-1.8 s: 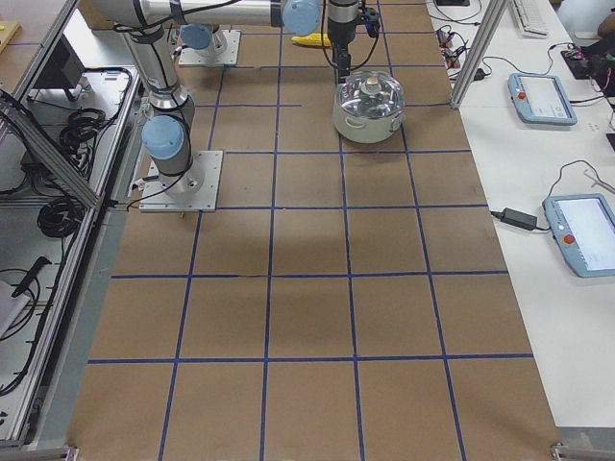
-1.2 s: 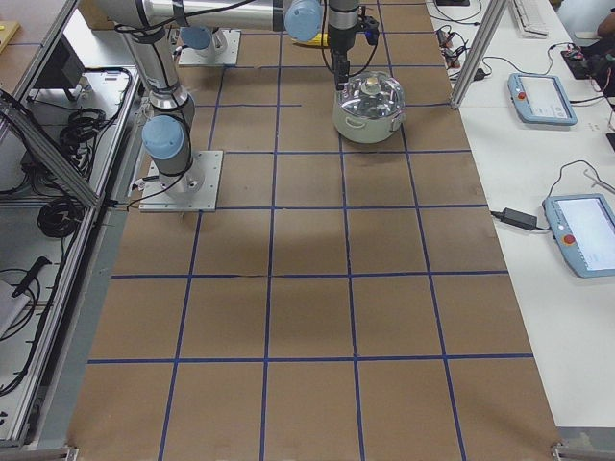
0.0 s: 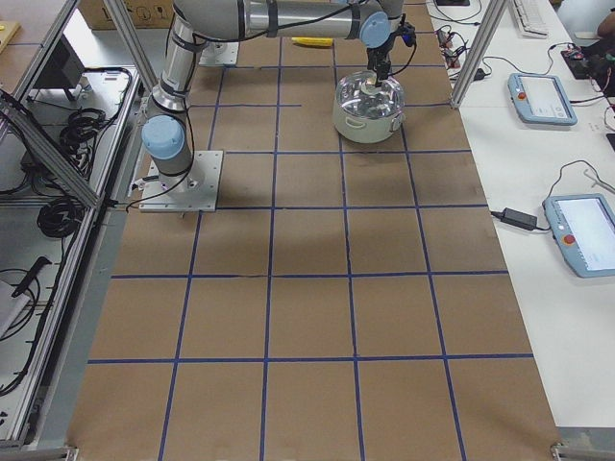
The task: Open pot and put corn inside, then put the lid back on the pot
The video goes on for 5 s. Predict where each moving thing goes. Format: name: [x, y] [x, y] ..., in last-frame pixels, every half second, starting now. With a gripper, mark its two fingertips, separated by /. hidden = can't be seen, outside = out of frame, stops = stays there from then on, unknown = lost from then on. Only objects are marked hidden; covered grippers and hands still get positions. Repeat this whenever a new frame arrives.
glass pot lid: [370, 94] [370, 94] [370, 94] [366, 93] [351, 89] [337, 85] [333, 90] [333, 96] stops
robot's left gripper: outside outside outside outside outside outside outside/[320, 9] [324, 22]/[321, 34] [322, 28]/[319, 39] [320, 37]/[318, 43] [322, 34]/[321, 37]
robot's right gripper: [370, 70]/[377, 86] [370, 75]/[376, 91] [369, 78]/[375, 91] [370, 80]/[374, 89] [365, 69]/[369, 79] [343, 67]/[347, 78] [335, 79]/[339, 90] stops

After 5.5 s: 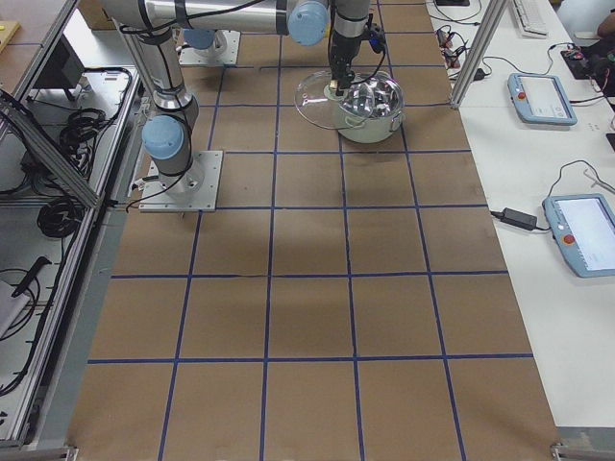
glass pot lid: [332, 99] [332, 108] [332, 118] [331, 123] [331, 123] [333, 116] [339, 106] [358, 87] [364, 87] [366, 90] [367, 92]
yellow corn cob: hidden hidden [365, 69] [367, 77] [371, 89] [369, 96] [368, 102] stops
robot's left gripper: [333, 29]/[333, 33] [354, 34]/[354, 38] [370, 56]/[371, 60] [375, 74]/[376, 78] [376, 85]/[377, 91] [372, 69]/[374, 81] [364, 27]/[365, 41] outside/[343, 3] outside stops
robot's right gripper: [335, 84]/[339, 95] [336, 89]/[340, 100] [335, 100]/[338, 112] [333, 107]/[335, 119] [333, 108]/[335, 120] [333, 106]/[336, 118] [339, 87]/[342, 98] [358, 70]/[363, 79] [367, 71]/[373, 80] [365, 76]/[371, 84] [366, 77]/[372, 86]

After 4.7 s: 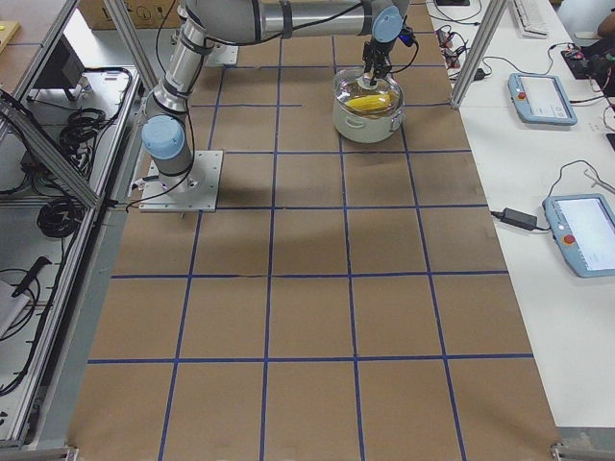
robot's right gripper: [365, 76]/[371, 85] [366, 78]/[373, 86] [367, 77]/[373, 86] [367, 74]/[377, 86] [365, 70]/[377, 85] [367, 74]/[379, 90] [369, 76]/[380, 92] [363, 70]/[373, 85] [367, 76]/[377, 92] [368, 77]/[378, 92] [358, 64]/[368, 80]

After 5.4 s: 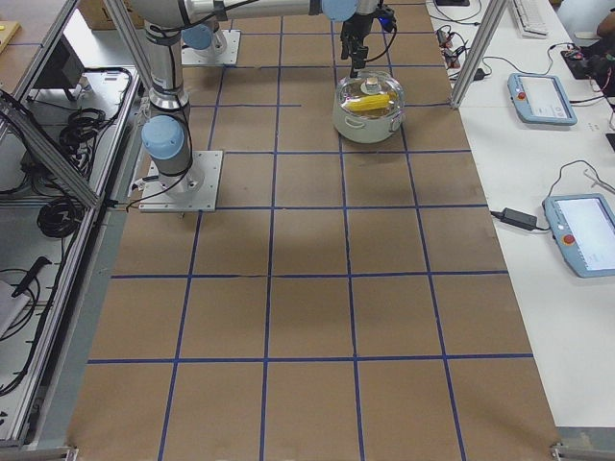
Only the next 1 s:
robot's right gripper: [344, 61]/[353, 77] [336, 77]/[342, 95] [337, 80]/[342, 98]

